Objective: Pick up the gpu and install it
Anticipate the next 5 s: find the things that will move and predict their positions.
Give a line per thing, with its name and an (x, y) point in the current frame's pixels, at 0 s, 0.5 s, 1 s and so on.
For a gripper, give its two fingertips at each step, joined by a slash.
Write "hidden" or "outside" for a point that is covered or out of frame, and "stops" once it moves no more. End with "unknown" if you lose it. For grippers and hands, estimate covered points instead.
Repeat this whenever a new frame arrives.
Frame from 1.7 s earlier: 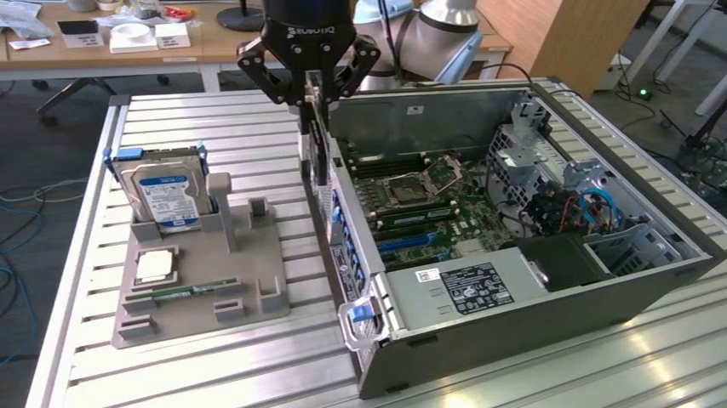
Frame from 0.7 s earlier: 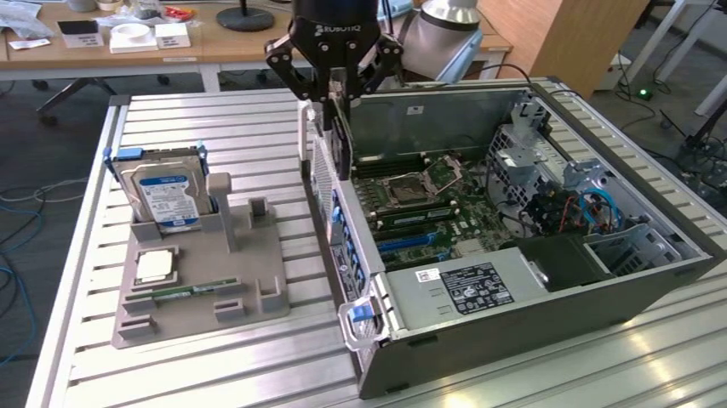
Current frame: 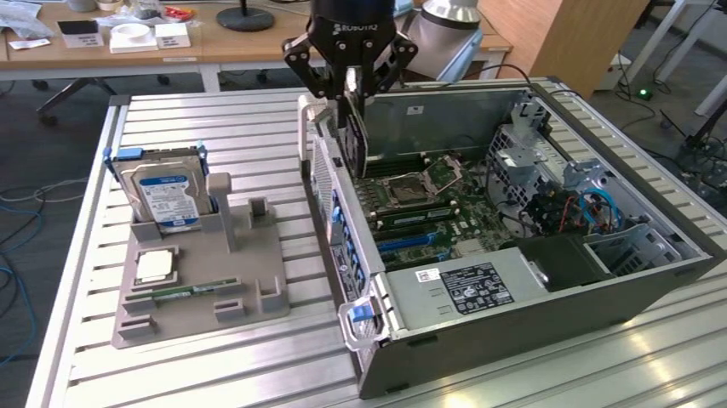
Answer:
graphics card with black fan: (353, 129) (363, 128) (373, 128) (381, 127) (390, 125) (399, 124) (407, 123) (413, 122) (419, 121) (426, 120) (434, 120)
gripper: (352, 123)/(338, 124) (363, 121)/(349, 123) (372, 120)/(359, 121) (383, 119)/(370, 120) (392, 118)/(379, 119) (399, 117)/(386, 118) (406, 116)/(393, 117) (412, 115)/(400, 117) (418, 115)/(406, 116) (425, 114)/(412, 115) (431, 113)/(419, 114)

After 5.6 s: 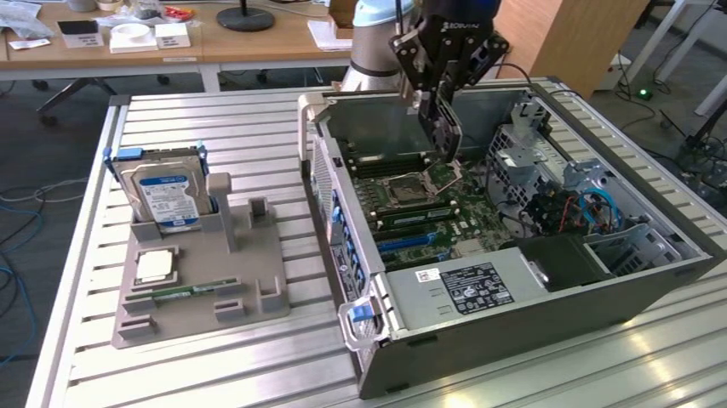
graphics card with black fan: (441, 118) (447, 117) (454, 116) (460, 116) (466, 115) (471, 114) (475, 113) (481, 112) (486, 111) (491, 111) (494, 110)
gripper: (437, 113)/(425, 114) (444, 112)/(432, 113) (451, 111)/(439, 112) (457, 110)/(446, 111) (463, 110)/(452, 111) (469, 109)/(458, 110) (474, 109)/(463, 110) (480, 108)/(469, 109) (486, 107)/(475, 108) (491, 107)/(480, 108) (495, 106)/(484, 107)

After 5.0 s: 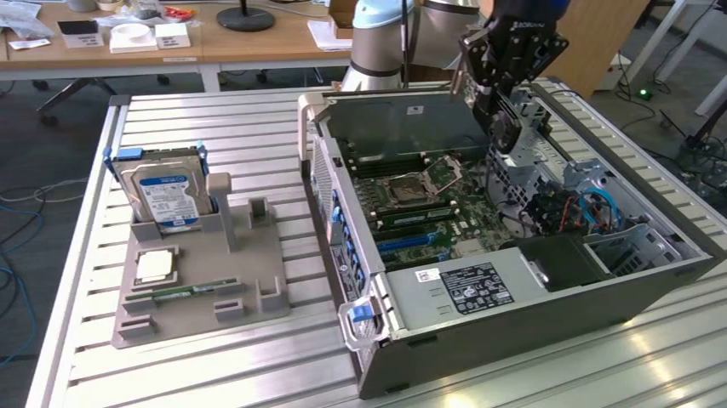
graphics card with black fan: (494, 110) (496, 110) (496, 110) (497, 110) (499, 110) (504, 109) (510, 108) stops
gripper: (495, 106)/(484, 107) (497, 106)/(486, 107) (497, 106)/(486, 107) (497, 106)/(486, 107) (500, 106)/(489, 107) (505, 105)/(494, 106) (512, 105)/(502, 106) stops

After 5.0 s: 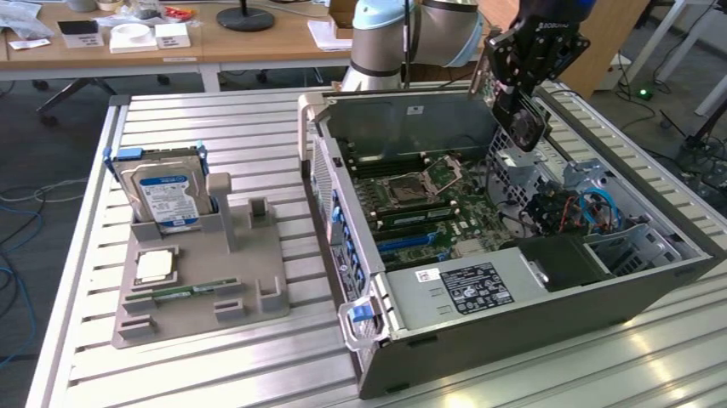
graphics card with black fan: (513, 108) (513, 107) (512, 106) (510, 106) (509, 106) (507, 105) (505, 105) (504, 105) stops

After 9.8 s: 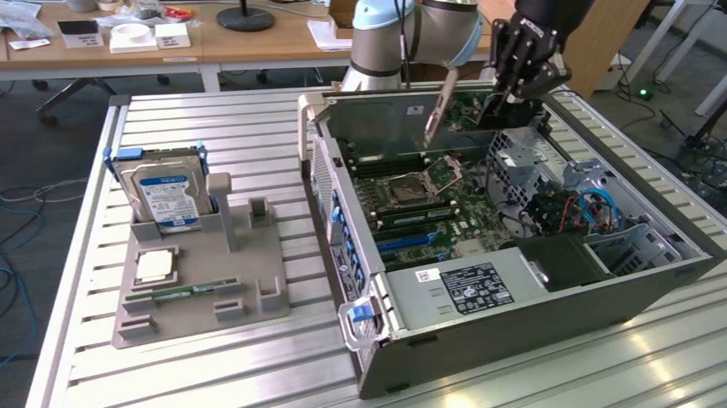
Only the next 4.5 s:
graphics card with black fan: (488, 111) (488, 113) (488, 113) (488, 112) (485, 113) (479, 114) (474, 116) (471, 119) (469, 123) (465, 127)
gripper: (494, 105)/(500, 112) (493, 106)/(500, 113) (493, 106)/(500, 113) (493, 106)/(500, 114) (493, 107)/(499, 114) (490, 108)/(495, 115) (481, 111)/(486, 118) (478, 115)/(483, 122) (476, 117)/(481, 124) (473, 121)/(478, 129)

